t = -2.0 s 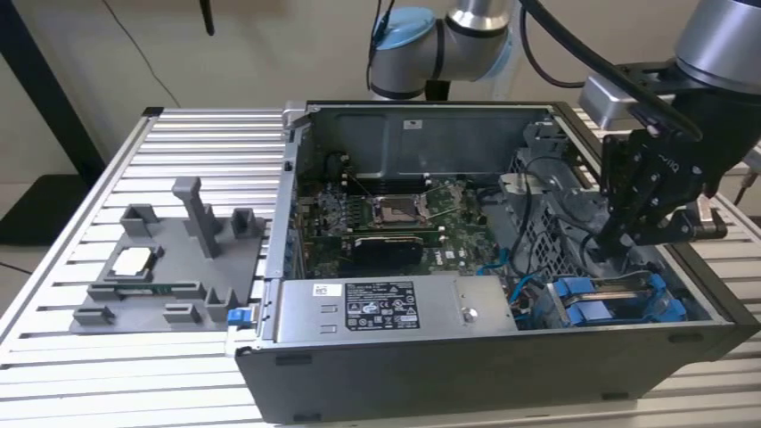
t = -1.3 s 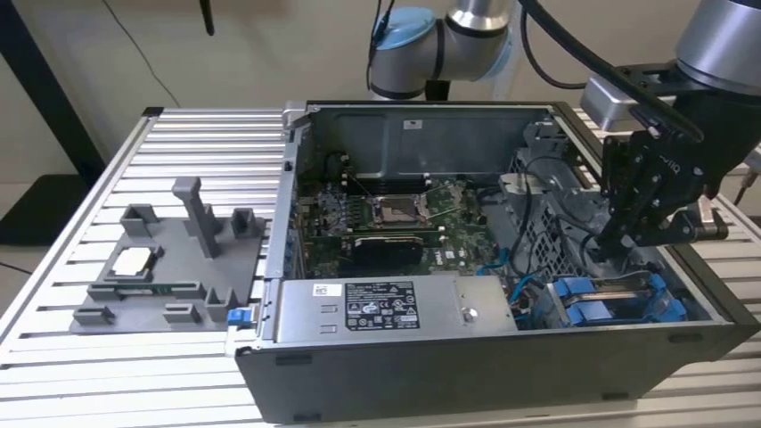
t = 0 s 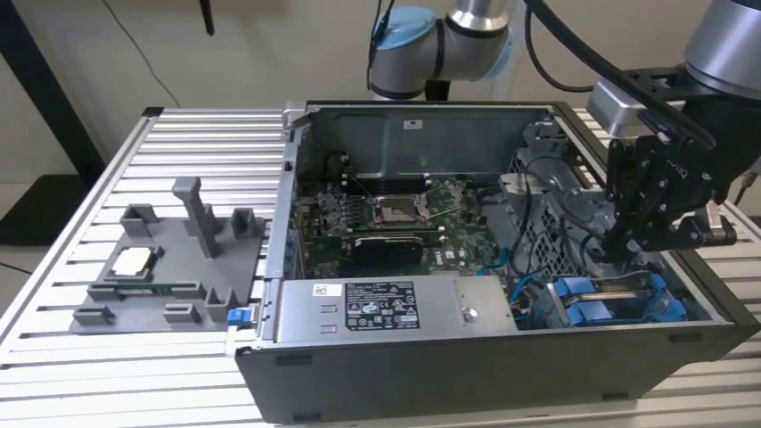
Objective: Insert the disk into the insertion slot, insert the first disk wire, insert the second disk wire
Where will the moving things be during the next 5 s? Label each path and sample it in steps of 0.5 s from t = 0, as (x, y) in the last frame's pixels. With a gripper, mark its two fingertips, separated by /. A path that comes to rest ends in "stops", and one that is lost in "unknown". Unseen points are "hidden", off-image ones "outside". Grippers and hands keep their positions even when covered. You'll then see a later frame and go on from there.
black cable connector: (608, 257) (616, 261) (623, 265) (628, 270) stops
gripper: (615, 250)/(620, 257) (620, 253)/(626, 260) (628, 262)/(633, 270) (632, 268)/(637, 276) stops

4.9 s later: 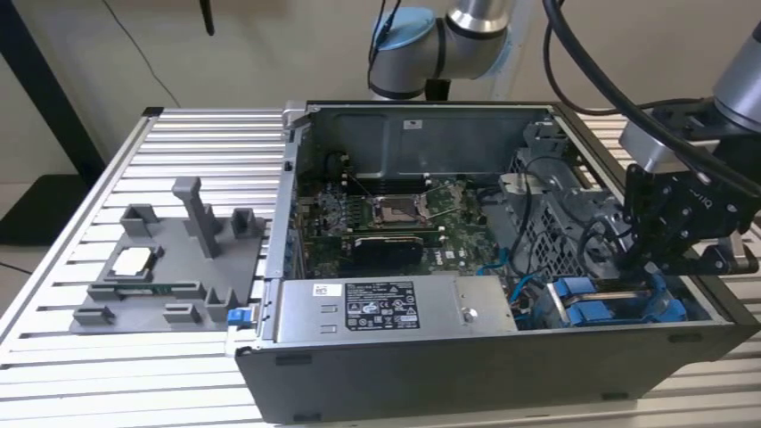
black cable connector: (630, 272) (630, 272) (630, 272) (630, 272) (628, 272) (627, 273) (630, 269) (640, 259) (649, 249) (658, 239) (666, 231)
gripper: (631, 270)/(636, 277) (631, 270)/(637, 277) (631, 270)/(636, 277) (630, 270)/(635, 278) (628, 272)/(634, 280) (626, 274)/(632, 282) (630, 264)/(640, 278) (641, 250)/(652, 263) (653, 234)/(664, 248) (661, 224)/(673, 237) (661, 223)/(673, 237)

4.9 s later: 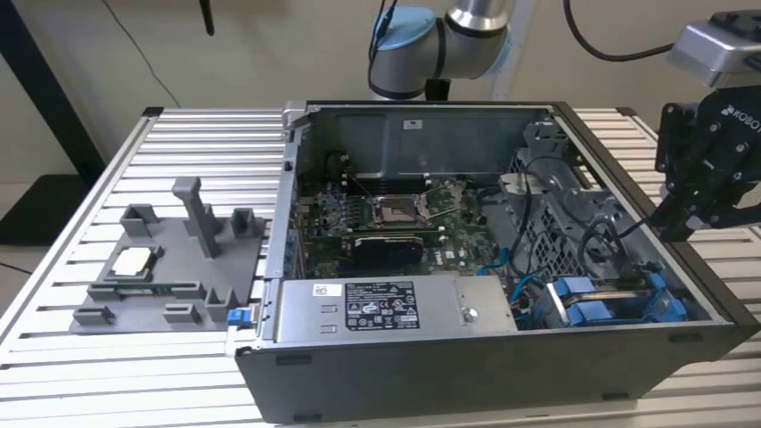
gripper: (661, 223)/(673, 237) (661, 223)/(673, 237) (661, 223)/(673, 237) (662, 223)/(674, 236) (667, 223)/(680, 236) (674, 222)/(687, 236) (681, 222)/(695, 236) (687, 222)/(700, 235) (687, 222)/(701, 235) (686, 221)/(700, 234) (681, 218)/(693, 232)

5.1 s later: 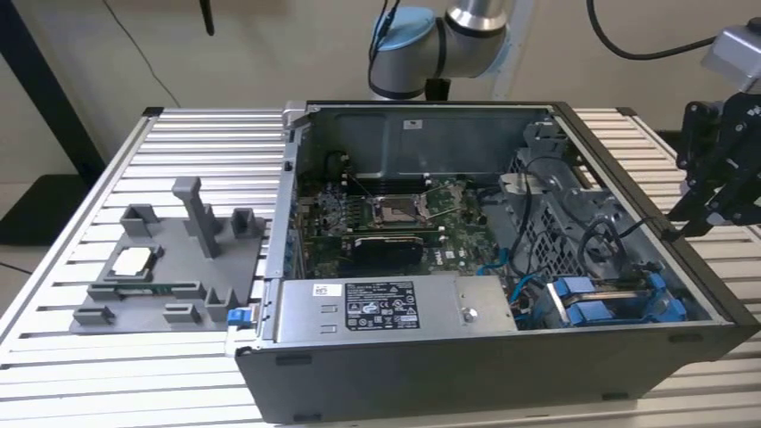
gripper: (680, 218)/(692, 232) (679, 218)/(692, 232) (678, 220)/(690, 234) (677, 225)/(689, 238) (675, 230)/(687, 244) (672, 233)/(684, 247) stops

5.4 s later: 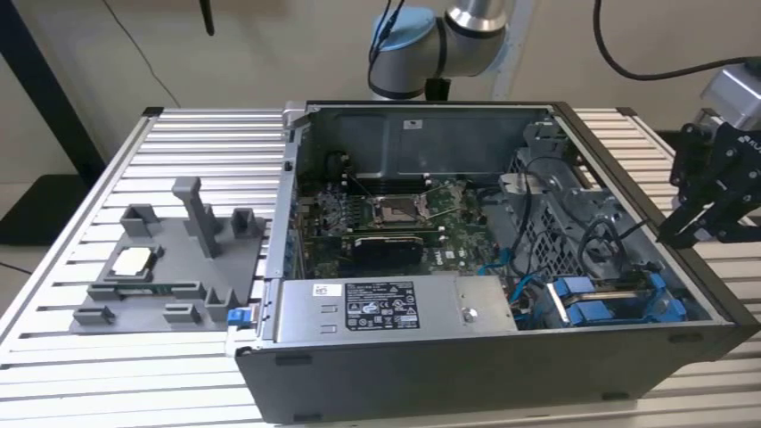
black cable connector: (669, 237) (669, 237) (668, 234) (670, 232) (670, 234) (671, 234) (671, 234) (671, 234) (670, 233) (666, 227) (660, 219)
gripper: (670, 231)/(681, 244) (670, 231)/(681, 245) (668, 228)/(678, 241) (670, 224)/(681, 237) (674, 220)/(685, 234) (676, 217)/(686, 231) (674, 219)/(684, 232) (673, 220)/(684, 234) (670, 222)/(680, 236) (665, 217)/(674, 231) (658, 207)/(666, 221)

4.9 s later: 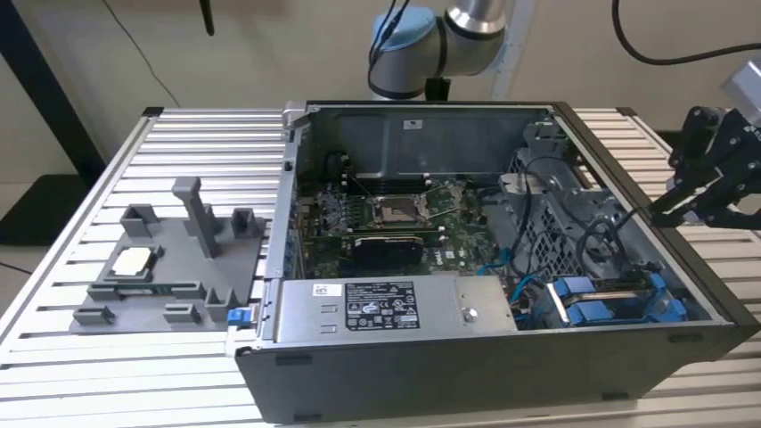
black cable connector: (661, 220) (656, 216) (653, 214) (652, 214) (650, 213) (645, 209) (642, 208) (639, 210) (638, 215) (635, 217) (631, 219)
gripper: (659, 209)/(667, 223) (655, 204)/(662, 218) (657, 210)/(660, 216) (657, 211)/(659, 216) (653, 209)/(656, 214) (649, 204)/(652, 209) (646, 201)/(649, 206) (642, 208)/(645, 213) (643, 213)/(646, 218) (642, 213)/(646, 218) (635, 214)/(638, 219)

